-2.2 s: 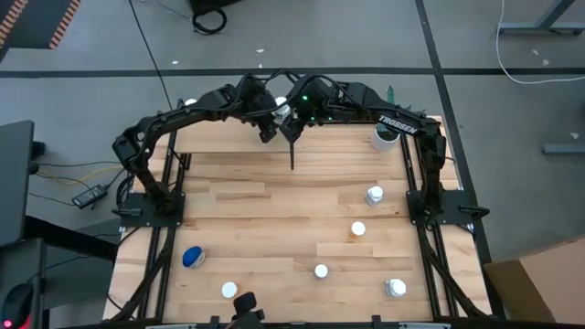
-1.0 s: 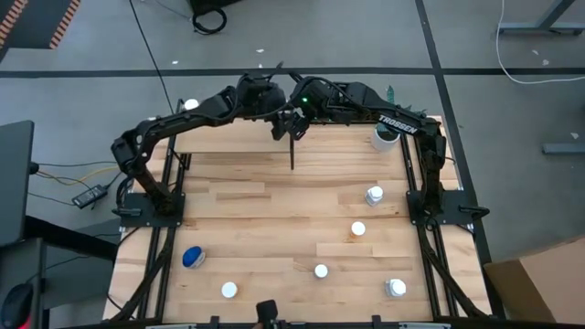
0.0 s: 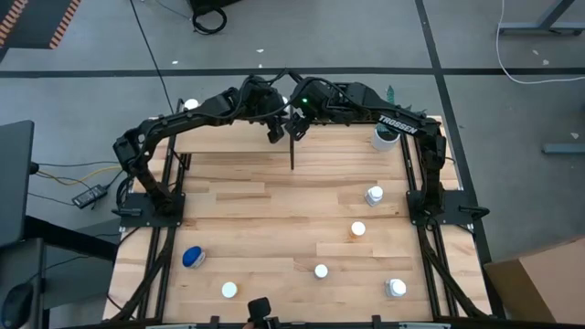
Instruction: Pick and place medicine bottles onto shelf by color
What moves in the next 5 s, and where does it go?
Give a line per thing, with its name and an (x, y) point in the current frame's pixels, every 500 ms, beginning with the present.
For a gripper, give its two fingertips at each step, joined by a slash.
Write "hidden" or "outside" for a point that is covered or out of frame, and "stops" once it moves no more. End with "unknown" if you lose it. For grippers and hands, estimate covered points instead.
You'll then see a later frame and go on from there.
robot's left gripper: (288, 114)/(290, 121) (284, 113)/(286, 118) (294, 99)/(296, 105) (288, 87)/(295, 100) (283, 89)/(292, 102) (278, 91)/(288, 103) (277, 91)/(286, 102) (274, 89)/(283, 99) (272, 107)/(281, 117) (256, 172)/(264, 181) (196, 221)/(209, 233)
robot's right gripper: (294, 118)/(306, 107) (295, 116)/(306, 104) (315, 104)/(328, 92) (322, 105)/(334, 92) (323, 100)/(336, 87) (322, 97)/(335, 85) (322, 98)/(335, 85) (322, 98)/(335, 85) (322, 99)/(334, 87) (313, 131)/(321, 117) (309, 159)/(317, 142)

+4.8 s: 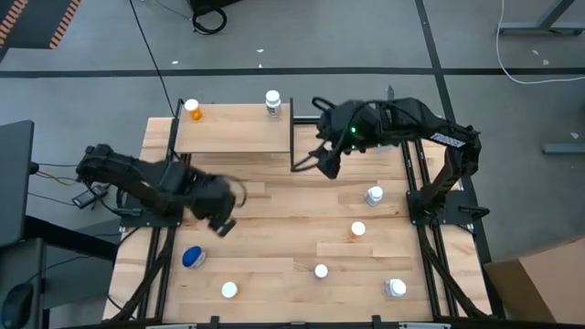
blue-capped bottle: (194, 258) (194, 258) hidden hidden hidden hidden hidden hidden (205, 153) (192, 138) (188, 132)
robot's left gripper: (211, 214)/(222, 224) (180, 233)/(197, 248) (181, 255)/(195, 271) (183, 249)/(197, 265) (185, 255)/(199, 270) (188, 256)/(198, 267) (203, 240)/(212, 249) (204, 181)/(215, 188) (197, 151)/(208, 155) (184, 131)/(196, 135) (181, 129)/(192, 133)
robot's right gripper: (309, 154)/(316, 138) (309, 163)/(317, 147) (309, 165)/(318, 150) (309, 165)/(319, 151) (309, 163)/(320, 149) (309, 162)/(320, 146) (310, 161)/(320, 145) (311, 161)/(320, 143) (311, 161)/(319, 142) (311, 135)/(321, 119) (312, 110)/(324, 96)

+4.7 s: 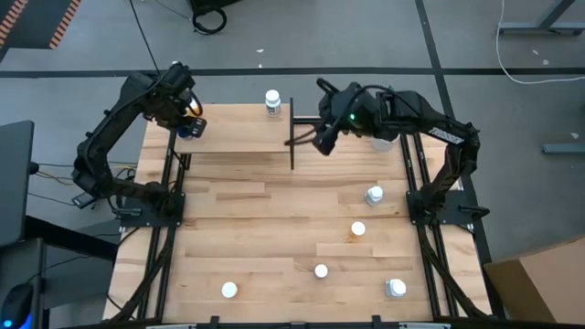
robot's left gripper: (180, 129)/(191, 133) (182, 129)/(193, 133) (184, 131)/(196, 133) (183, 132)/(198, 134) (180, 131)/(198, 133) (183, 117)/(199, 119) (216, 121)/(226, 124) (214, 130)/(220, 132) (205, 133)/(208, 134) (197, 133)/(199, 134) (195, 131)/(196, 132)
robot's right gripper: (311, 122)/(322, 107) (312, 109)/(323, 95) (310, 114)/(320, 99) stops

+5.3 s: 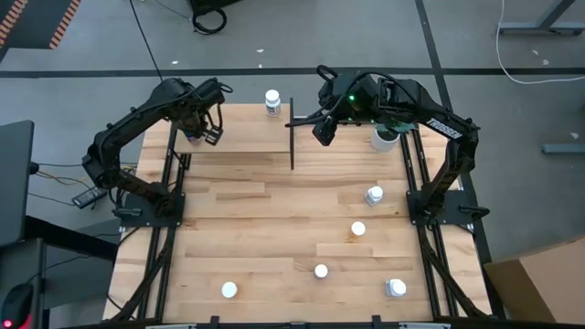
robot's left gripper: (195, 131)/(197, 132) (195, 131)/(196, 132) (194, 131)/(197, 132) (194, 132)/(199, 133) (217, 165)/(220, 168) (225, 211)/(230, 224) (217, 251)/(221, 273) (214, 265)/(216, 287) (213, 261)/(221, 280) (229, 280)/(239, 298) (226, 281)/(236, 298)
robot's right gripper: (309, 118)/(319, 103) (309, 118)/(319, 103) (309, 118)/(319, 103) (309, 118)/(319, 103) (309, 120)/(319, 105) (318, 133)/(327, 118) (315, 150)/(325, 136) (330, 223)/(339, 208) (335, 237)/(346, 222) (343, 246)/(352, 230) (343, 248)/(352, 230)

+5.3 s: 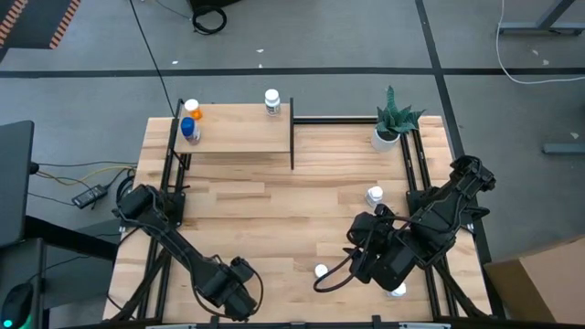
robot's left gripper: (224, 281)/(234, 298) (225, 281)/(234, 298) (225, 283)/(233, 299) (226, 284)/(233, 298) (232, 254)/(239, 267) (229, 199)/(237, 209) (224, 145)/(232, 156) (217, 130)/(227, 139) (208, 118)/(218, 127) (207, 111)/(217, 119) (215, 98)/(224, 106)
robot's right gripper: (344, 249)/(352, 231) (344, 249)/(352, 231) (343, 247)/(352, 230) (343, 246)/(351, 229) (342, 244)/(351, 227) (337, 235)/(348, 220) (330, 220)/(342, 205) (322, 186)/(335, 172) (314, 160)/(326, 147) (311, 140)/(323, 127) (311, 136)/(323, 124)

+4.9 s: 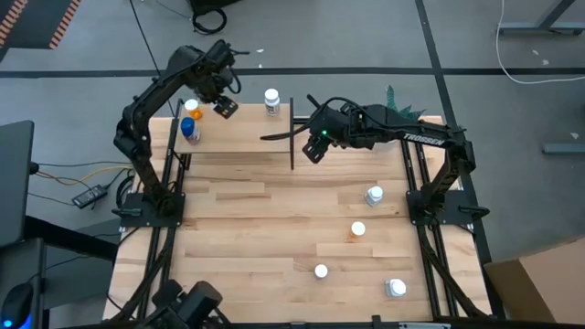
robot's left gripper: (213, 101)/(223, 110) (215, 100)/(225, 109) (214, 100)/(224, 109) (210, 112)/(220, 121) (207, 110)/(217, 118) (207, 110)/(217, 119) (211, 111)/(219, 120) (211, 111)/(220, 121) (220, 119)/(229, 125) (232, 127)/(241, 129) (231, 126)/(239, 129)
robot's right gripper: (311, 137)/(323, 125) (312, 135)/(324, 123) (312, 134)/(324, 122) (312, 134)/(324, 122) (312, 132)/(324, 120) (308, 130)/(320, 118) (284, 118)/(294, 105) (251, 137)/(254, 125) (238, 130)/(243, 115) (242, 135)/(249, 118) (244, 139)/(250, 122)

